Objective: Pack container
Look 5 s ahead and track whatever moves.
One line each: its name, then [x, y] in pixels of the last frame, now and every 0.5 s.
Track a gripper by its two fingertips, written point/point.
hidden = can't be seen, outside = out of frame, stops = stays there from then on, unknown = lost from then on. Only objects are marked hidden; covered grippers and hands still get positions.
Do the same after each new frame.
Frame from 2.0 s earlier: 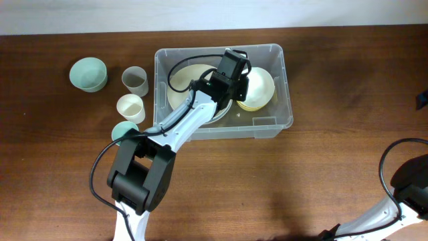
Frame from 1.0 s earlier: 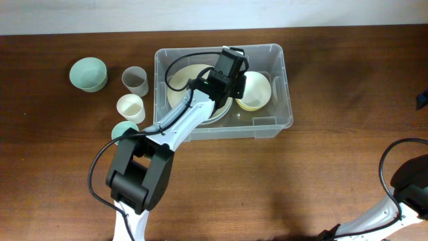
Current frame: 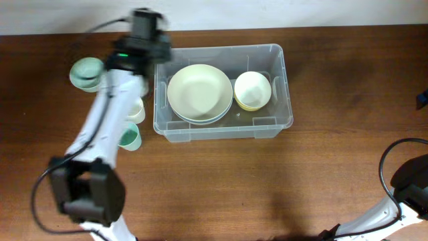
mint green bowl: [88, 74] [88, 74] [88, 74] [88, 74] [88, 74] [89, 76] [91, 79] [83, 80] [64, 80] [95, 48] [125, 17]
robot's left gripper: [122, 49]/[156, 45] [56, 86]/[83, 67] [70, 96]/[91, 75] [69, 94]/[89, 72] [71, 97]/[90, 75] [77, 104]/[95, 83] [83, 96]/[88, 91] [85, 94]/[85, 94] [50, 93]/[50, 93] [28, 60]/[28, 60] [89, 11]/[89, 11]

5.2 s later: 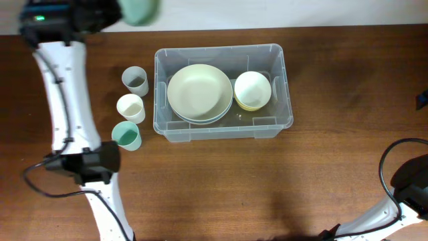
mint green bowl: [137, 4] [189, 34] [242, 64] [252, 77] [253, 84] [253, 89] stops
robot's left gripper: [131, 10]/[131, 10] [204, 36]/[204, 36] [235, 65]/[235, 65] [234, 78]/[234, 78] [238, 79]/[238, 79] [236, 80]/[244, 81] [227, 75]/[235, 76] [231, 75]/[231, 75] [241, 80]/[241, 80] [241, 85]/[241, 85] [239, 84]/[239, 84]

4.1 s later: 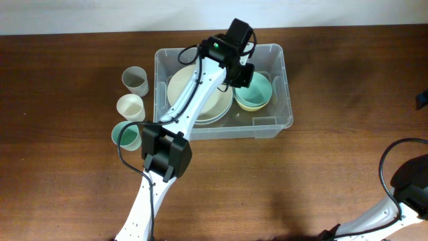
robot's left gripper: [243, 82]/[243, 82] [241, 85]/[241, 85] [236, 83]/[236, 83] [231, 81]/[231, 81] [235, 81]/[235, 81] [239, 84]/[239, 84] [240, 85]/[240, 85] [238, 89]/[238, 89] [229, 57]/[230, 57] [165, 59]/[174, 59] [76, 59]/[110, 48]

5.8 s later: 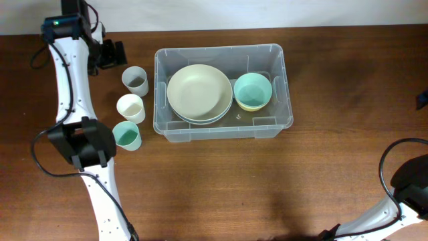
grey cup: [136, 81] [136, 81] [131, 77] [124, 71] [97, 33] [157, 46] [220, 68] [239, 88] [245, 102] [248, 112] [246, 115]
robot's left gripper: [97, 71]/[127, 63] [106, 82]/[134, 76] [119, 81]/[123, 80] [112, 70]/[112, 70] [81, 34]/[81, 34] [152, 46]/[152, 46] [211, 65]/[211, 65] [230, 85]/[230, 85] [239, 94]/[239, 94] [235, 101]/[235, 101] [233, 102]/[235, 103]

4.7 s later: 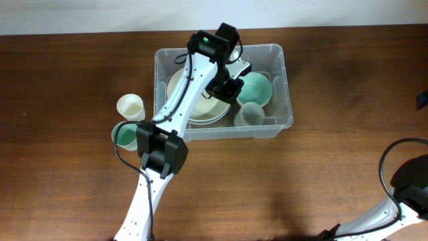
cream cup: [131, 108] [131, 108] [131, 108] [131, 108] [131, 108] [131, 108] [131, 108] [131, 108] [131, 108] [123, 94] [122, 65]
robot's left gripper: [233, 102]/[235, 103] [232, 101]/[235, 102] [212, 71]/[221, 75] [130, 46]/[141, 47] [109, 82]/[121, 81] [117, 105]/[128, 104] [115, 105]/[126, 104] [112, 105]/[122, 103] [116, 110]/[125, 108] [119, 103]/[119, 103] [88, 64]/[88, 64]

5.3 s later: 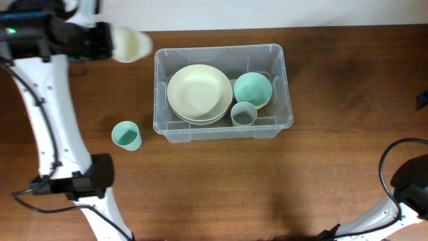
cream cup: [130, 44] [196, 76] [239, 98] [243, 101] [241, 106] [243, 112] stops
robot's left gripper: [120, 48]/[120, 48] [206, 77]/[206, 77] [230, 98]/[231, 98] [230, 92]/[231, 93] [230, 98]/[231, 98] [229, 97]/[233, 99] [200, 77]/[224, 86] [112, 65]/[150, 65] [89, 117]/[127, 108] [90, 141]/[123, 127] [90, 144]/[123, 130]

